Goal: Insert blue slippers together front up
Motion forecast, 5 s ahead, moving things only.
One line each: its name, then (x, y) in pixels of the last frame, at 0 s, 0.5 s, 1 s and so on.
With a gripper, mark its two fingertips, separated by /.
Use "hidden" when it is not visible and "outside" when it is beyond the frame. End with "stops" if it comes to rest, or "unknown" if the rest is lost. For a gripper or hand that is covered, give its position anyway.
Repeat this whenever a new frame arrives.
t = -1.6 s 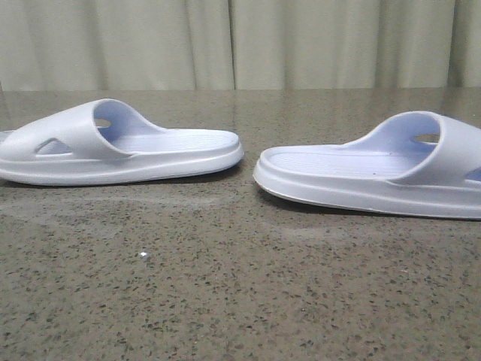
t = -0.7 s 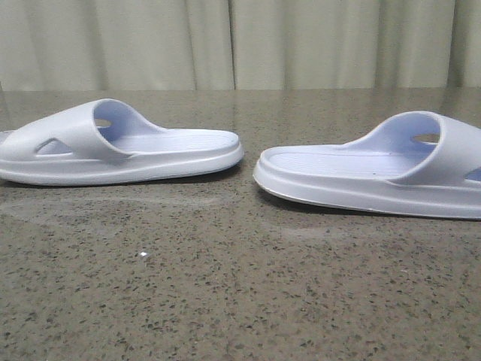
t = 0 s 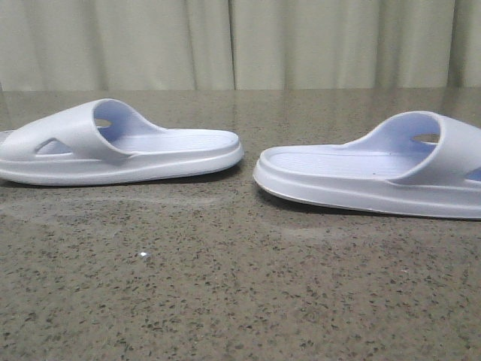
pale blue slipper: (115, 149) (115, 149) (115, 149) (115, 149) (115, 149) (115, 149) (115, 149) (115, 149) (116, 144) (119, 135) (121, 137)
left gripper: outside outside outside outside outside outside (8, 111)/(0, 169) (23, 105)/(0, 168) (28, 115)/(3, 166) (20, 138)/(9, 165) (15, 130)/(2, 154)

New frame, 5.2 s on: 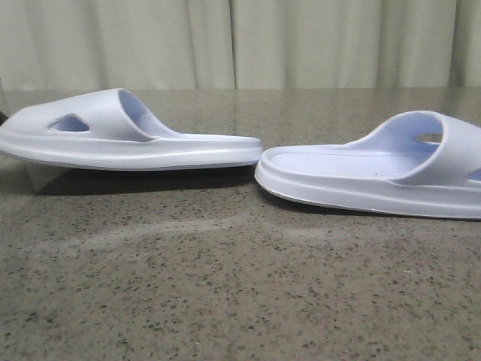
pale blue slipper: (120, 138) (98, 78) (99, 77) (99, 78) (98, 82) (98, 84) (98, 84) (99, 80) (101, 71) (132, 31) (173, 0)
pale blue slipper: (391, 172) (395, 173) (395, 173) (395, 173) (395, 173) (395, 173) (394, 159) (398, 126) hidden hidden hidden

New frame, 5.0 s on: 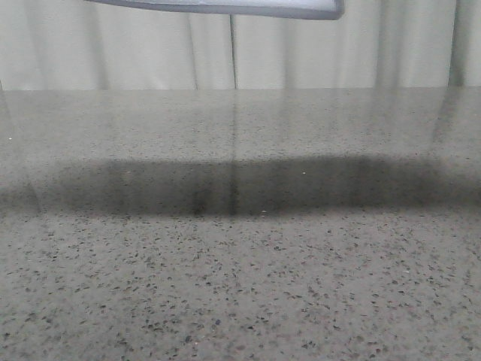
pale blue slipper: (173, 0) (147, 38) (119, 27) (120, 16) (137, 7) (155, 0) (157, 0) (173, 0) (156, 67) (159, 109) (169, 131)
pale blue slipper: hidden hidden hidden hidden hidden (327, 0) (308, 0) (313, 0) (307, 55) (296, 87) (293, 101)
left gripper: outside outside outside outside outside outside outside outside outside (60, 59)/(42, 81) (66, 75)/(47, 97)
right gripper: outside outside outside outside outside (412, 6)/(417, 0) (413, 9)/(415, 0) (428, 20)/(433, 0) outside outside outside

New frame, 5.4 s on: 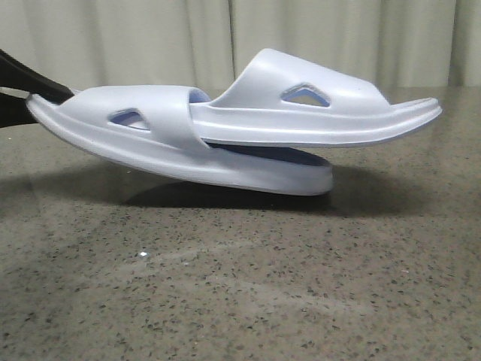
pale blue slipper: (176, 141) (175, 161) (176, 166) stops
pale blue slipper: (294, 108) (285, 126) stops
left gripper: (74, 96)/(53, 117) (73, 88)/(34, 142) outside outside outside outside outside outside outside outside outside

